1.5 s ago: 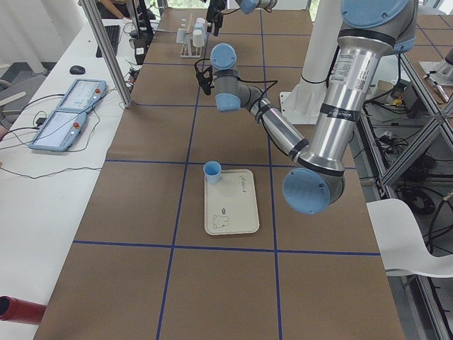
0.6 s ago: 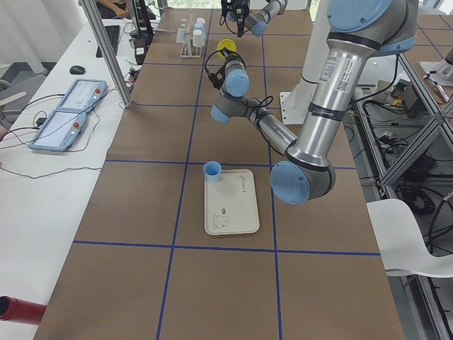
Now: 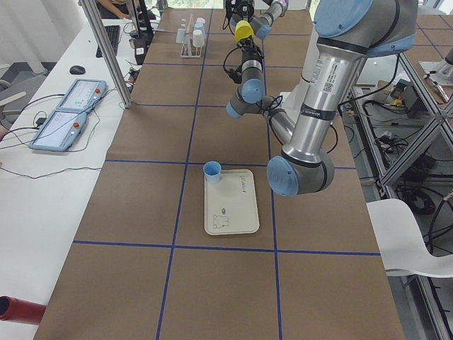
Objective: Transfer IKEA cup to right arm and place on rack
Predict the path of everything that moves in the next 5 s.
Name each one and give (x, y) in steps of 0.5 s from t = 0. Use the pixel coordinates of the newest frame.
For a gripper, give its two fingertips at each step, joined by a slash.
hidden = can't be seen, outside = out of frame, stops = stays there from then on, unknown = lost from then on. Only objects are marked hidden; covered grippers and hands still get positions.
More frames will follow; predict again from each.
yellow cup: (243, 31) (244, 30) (245, 29) (247, 29) (248, 29) (249, 30) (241, 30) (233, 29) (226, 29) (192, 22) (167, 15)
robot's left gripper: (251, 38)/(250, 37) (252, 33)/(252, 33) (252, 33)/(252, 33) (254, 35)/(253, 34) (255, 35)/(255, 35) (256, 35)/(255, 35) (256, 34)/(256, 34) (257, 38)/(250, 33) (246, 61)/(235, 46) (221, 83)/(215, 65) (209, 94)/(204, 75)
robot's right gripper: (245, 16)/(245, 35) (250, 15)/(251, 35) (248, 15)/(249, 35) (247, 15)/(247, 36) (247, 15)/(247, 36) (247, 16)/(247, 36) (247, 19)/(247, 34) (246, 17)/(247, 32) (227, 18)/(227, 32) (185, 20)/(186, 25) (165, 12)/(166, 10)

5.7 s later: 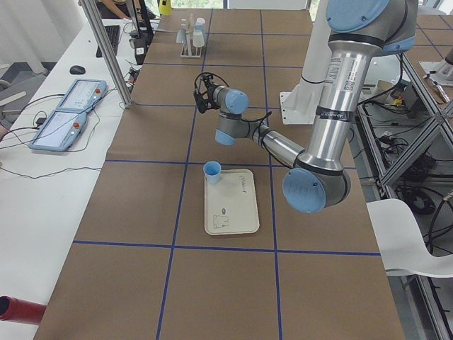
yellow cup: (165, 7) (173, 11) (176, 14) (179, 16) (181, 19) (184, 22) (185, 25) stops
robot's left gripper: (208, 98)/(203, 79) (208, 100)/(202, 81) (208, 100)/(202, 81) (208, 100)/(202, 81) (208, 99)/(202, 80) (208, 98)/(203, 79) (208, 98)/(203, 79) (208, 98)/(202, 79) (196, 110)/(192, 90) (191, 142)/(192, 122) (206, 174)/(206, 155)
robot's right gripper: (165, 6)/(165, 1) (173, 11)/(173, 7) (178, 15)/(179, 11) (180, 17)/(180, 13) (181, 18)/(181, 14) (182, 21)/(183, 17) (185, 26)/(185, 22) (184, 27)/(184, 21) (179, 20)/(180, 15) (181, 17)/(182, 11) (188, 17)/(190, 12)

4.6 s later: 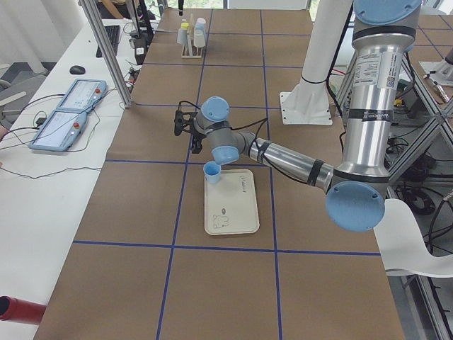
light blue cup: (212, 172) (212, 172) (212, 172) (213, 171) (214, 167) hidden hidden hidden (210, 50) (218, 42) (230, 30)
robot's left gripper: (192, 148)/(193, 128) (209, 177)/(209, 158) (215, 185)/(215, 167) (213, 187)/(213, 174) (214, 174)/(214, 173) (209, 151)/(209, 150) (208, 106)/(208, 105) (214, 79)/(214, 78) (213, 64)/(213, 63) (218, 49)/(218, 48) (237, 37)/(237, 37)
robot's right gripper: (182, 16)/(182, 11) (190, 18)/(192, 13) (196, 20)/(197, 15) (197, 23)/(198, 18) (197, 23)/(198, 18) (198, 24)/(199, 19) (204, 36)/(206, 33) (212, 40)/(216, 42) (214, 24)/(219, 34) (224, 13)/(226, 29) (234, 9)/(234, 28)

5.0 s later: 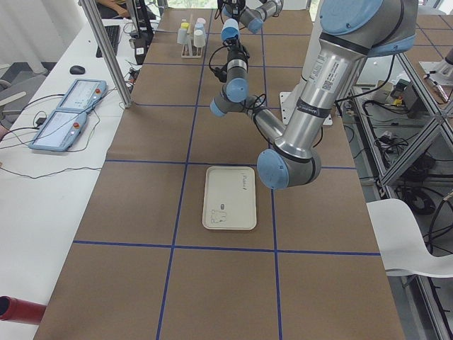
light blue cup: (230, 30) (235, 27) (235, 26) (235, 26) (235, 26) (232, 28) (229, 29) (221, 28) (202, 21) (184, 15) (171, 10)
robot's left gripper: (237, 37)/(237, 37) (243, 33)/(242, 32) (242, 33)/(241, 33) (242, 32)/(242, 32) (242, 32)/(241, 32) (242, 33)/(241, 32) (247, 39)/(235, 31) (237, 66)/(225, 52) (214, 91)/(208, 72) (193, 123)/(191, 103) (167, 150)/(169, 129)
robot's right gripper: (234, 9)/(234, 28) (235, 11)/(235, 30) (237, 12)/(237, 32) (237, 14)/(237, 33) (236, 15)/(237, 33) (236, 16)/(237, 32) (236, 16)/(237, 31) (222, 24)/(222, 37) (195, 32)/(195, 37) (178, 17)/(179, 16) (172, 5)/(173, 2)

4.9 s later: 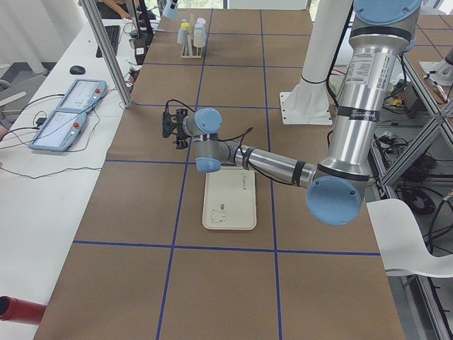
light blue cup: (171, 10) (174, 10) (177, 10) (180, 10) (182, 13) (183, 16) (183, 19) (183, 22) stops
robot's left gripper: (174, 143)/(174, 122) (159, 168)/(165, 148) (159, 188)/(169, 170) (165, 192)/(175, 173) (166, 191)/(175, 172) (166, 191)/(175, 172) (166, 190)/(175, 171) (168, 191)/(177, 171) (172, 200)/(182, 179) (187, 222)/(197, 199) (203, 237)/(210, 213)
robot's right gripper: (172, 9)/(174, 6) (174, 0)/outside (176, 2)/outside (180, 9)/(180, 5) (182, 13)/(182, 9) (184, 15)/(184, 11) (186, 18)/(186, 13) (185, 15)/(185, 9) (196, 2)/outside (211, 0)/outside (211, 1)/outside

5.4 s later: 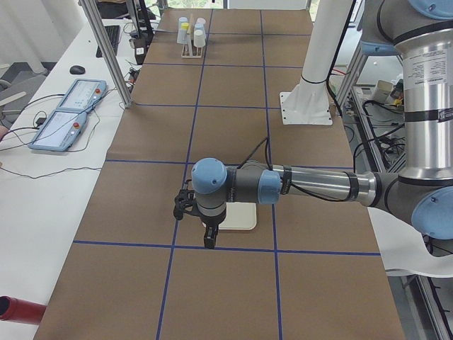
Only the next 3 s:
robot's right gripper: (213, 3)/outside (215, 6)/outside (216, 7)/(216, 1) (220, 8)/(221, 2) stops

